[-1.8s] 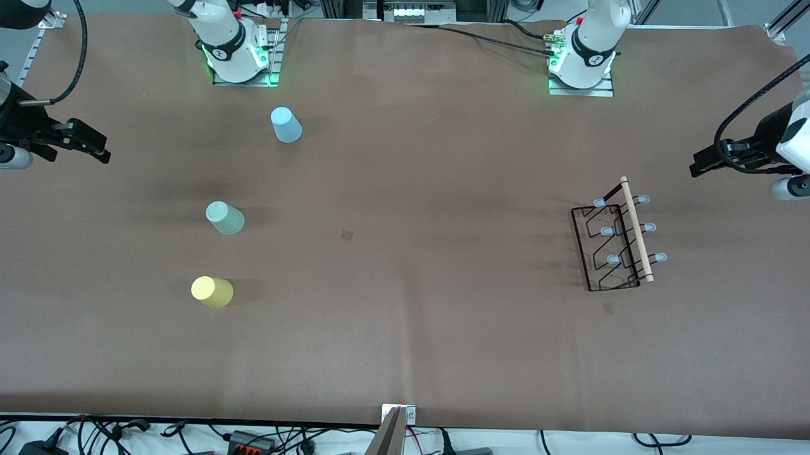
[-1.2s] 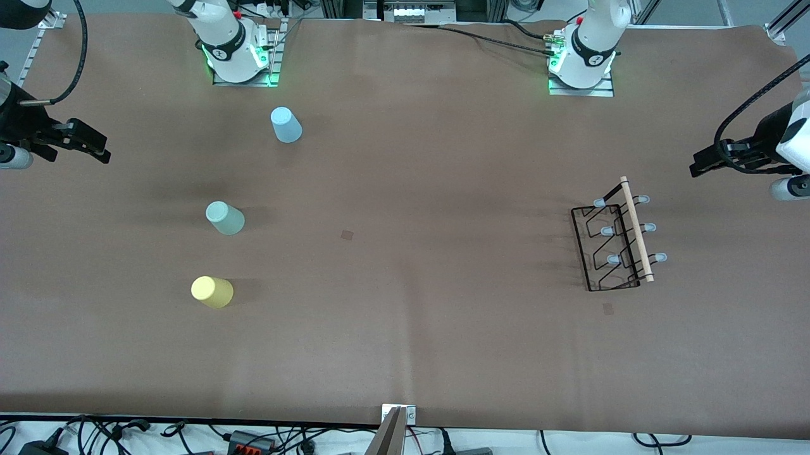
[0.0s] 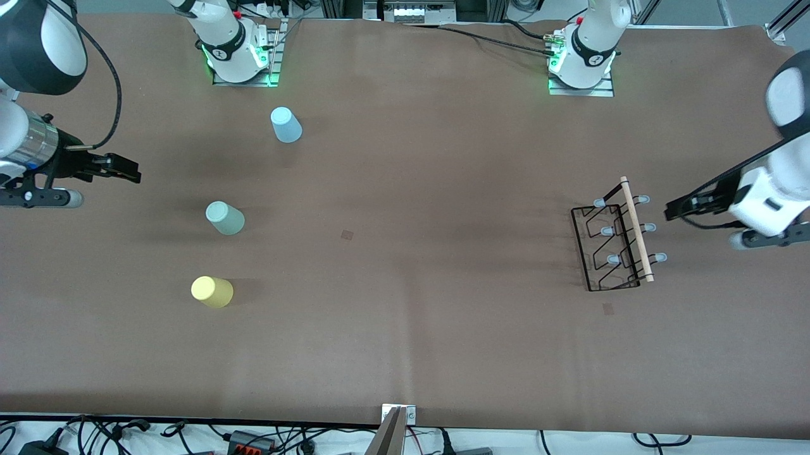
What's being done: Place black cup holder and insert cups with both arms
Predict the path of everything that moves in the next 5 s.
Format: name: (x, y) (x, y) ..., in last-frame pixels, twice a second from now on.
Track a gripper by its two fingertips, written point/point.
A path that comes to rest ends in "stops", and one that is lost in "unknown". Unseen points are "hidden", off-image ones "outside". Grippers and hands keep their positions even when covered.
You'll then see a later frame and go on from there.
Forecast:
black wire cup holder with wooden handle: (618, 238) (618, 238) (618, 238) (616, 238) (612, 238) (579, 231) (513, 215) (427, 199) (403, 199) (394, 202) (395, 205)
robot's left gripper: (669, 215)/(712, 210) (637, 229)/(676, 224) (616, 229)/(650, 224) (616, 231)/(639, 227) (624, 229)/(630, 228) (605, 222)/(611, 222) (523, 202)/(529, 202) (423, 182)/(430, 182) (405, 194)/(411, 194) (389, 189)/(396, 189) (389, 194)/(395, 194)
robot's right gripper: (92, 178)/(136, 179) (120, 194)/(160, 194) (145, 207)/(184, 205) (168, 209)/(204, 207) (185, 210)/(218, 210) (194, 213)/(226, 215) (201, 211)/(233, 212) (203, 212)/(234, 213) (203, 214)/(235, 215) (209, 214)/(232, 215) (202, 216)/(225, 217)

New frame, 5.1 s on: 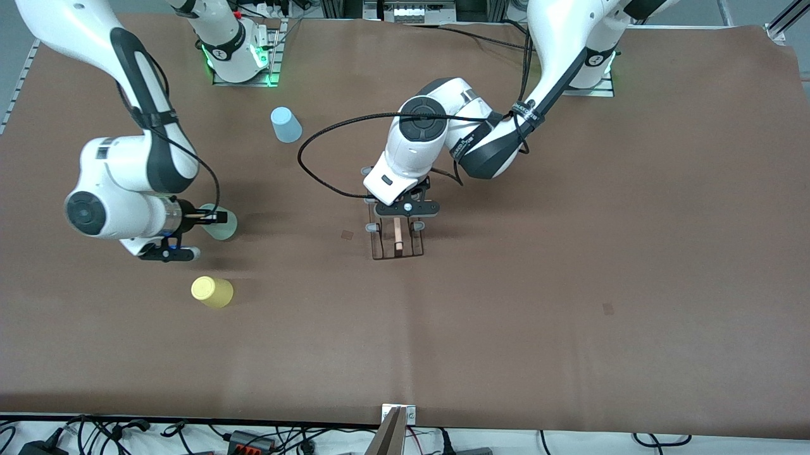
pale green cup: (218, 222) (211, 229) (241, 216) (271, 203) (340, 171) (368, 174) (376, 179) (374, 182) stops
robot's left gripper: (390, 196)/(396, 196) (390, 199)/(398, 199) (402, 219)/(419, 216) (484, 243)/(503, 241) (586, 230)/(610, 227) (644, 210)/(673, 207) (638, 208)/(675, 206) (634, 199)/(683, 197) (662, 197)/(708, 194) stops
robot's right gripper: (199, 217)/(222, 218) (190, 223)/(215, 223) (193, 223)/(218, 223) (242, 201)/(267, 200) (322, 162)/(349, 163) (352, 162)/(378, 162) (359, 168)/(384, 169) (357, 173)/(381, 174) (349, 176)/(385, 181) (268, 217)/(304, 232) (206, 261)/(240, 273)

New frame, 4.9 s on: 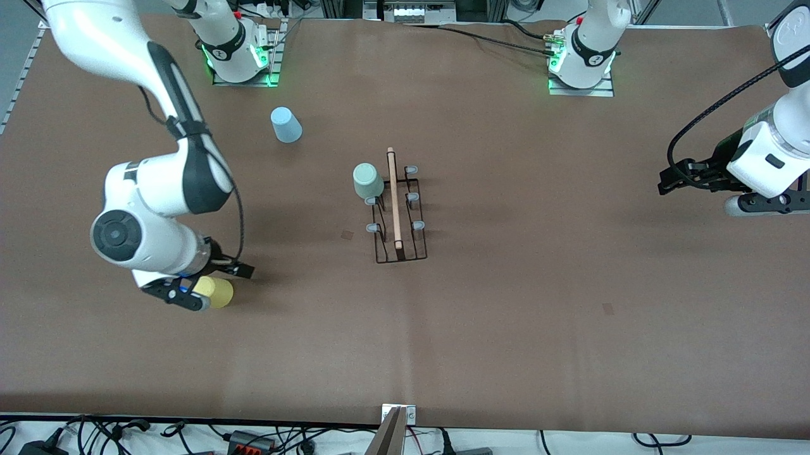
yellow cup: (211, 292) (211, 292) (211, 292) (211, 292) (212, 289) (214, 285) (265, 266) (335, 238) (370, 226) (375, 228) (374, 234)
robot's right gripper: (214, 256)/(248, 270) (182, 281)/(217, 283) (185, 288)/(220, 286) (185, 291)/(219, 288) (191, 291)/(221, 289) (197, 285)/(222, 282) (246, 268)/(273, 263) (318, 236)/(345, 233) (353, 221)/(381, 220) (357, 224)/(384, 223) (358, 228)/(384, 228)

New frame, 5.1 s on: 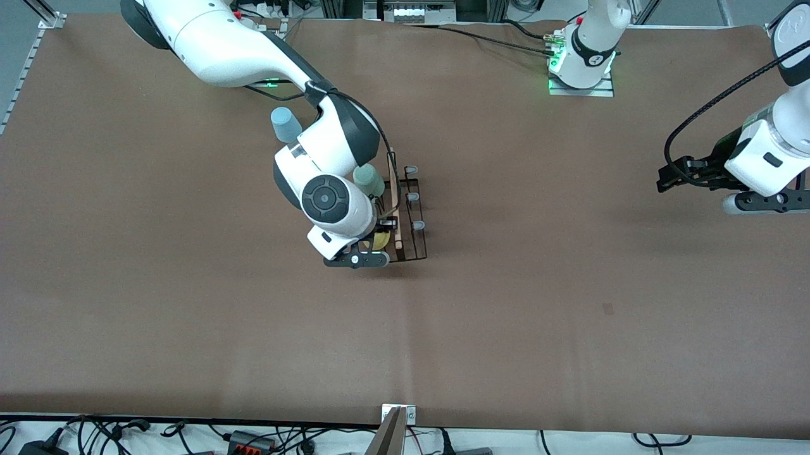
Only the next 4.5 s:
robot's right gripper: (359, 229)/(385, 229) (354, 233)/(389, 233) (326, 235)/(365, 238) (229, 251)/(270, 256) (120, 252)/(163, 260) (29, 213)/(79, 221) (20, 191)/(72, 196) (43, 170)/(92, 175) (43, 168)/(93, 171) (45, 166)/(95, 168)

